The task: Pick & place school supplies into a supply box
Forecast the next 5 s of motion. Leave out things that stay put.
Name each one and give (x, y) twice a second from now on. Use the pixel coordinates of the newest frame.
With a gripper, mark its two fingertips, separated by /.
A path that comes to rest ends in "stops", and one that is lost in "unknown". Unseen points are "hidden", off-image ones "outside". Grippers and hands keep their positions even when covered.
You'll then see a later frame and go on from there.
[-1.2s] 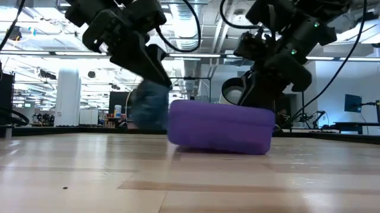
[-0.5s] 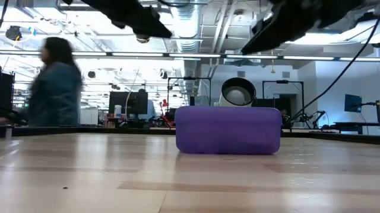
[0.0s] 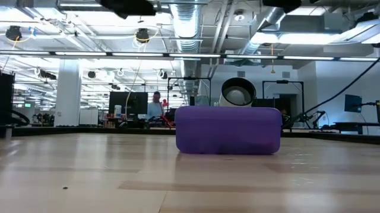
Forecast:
robot's left gripper: (158, 12)/(155, 7) (125, 37)/(122, 32) (114, 47)/(111, 43) (107, 51)/(104, 47) (101, 52)/(95, 49) (96, 43)/(87, 39) (95, 45)/(84, 42) (89, 39)/(75, 36) (92, 42)/(81, 39) (94, 46)/(83, 44) (94, 46)/(83, 44)
robot's right gripper: outside/(262, 4) (277, 14)/(272, 19) (282, 34)/(277, 39) (288, 49)/(283, 53) (288, 61)/(283, 64) (291, 52)/(286, 55) (294, 60)/(289, 63) (305, 40)/(298, 42) (304, 50)/(298, 53) stops

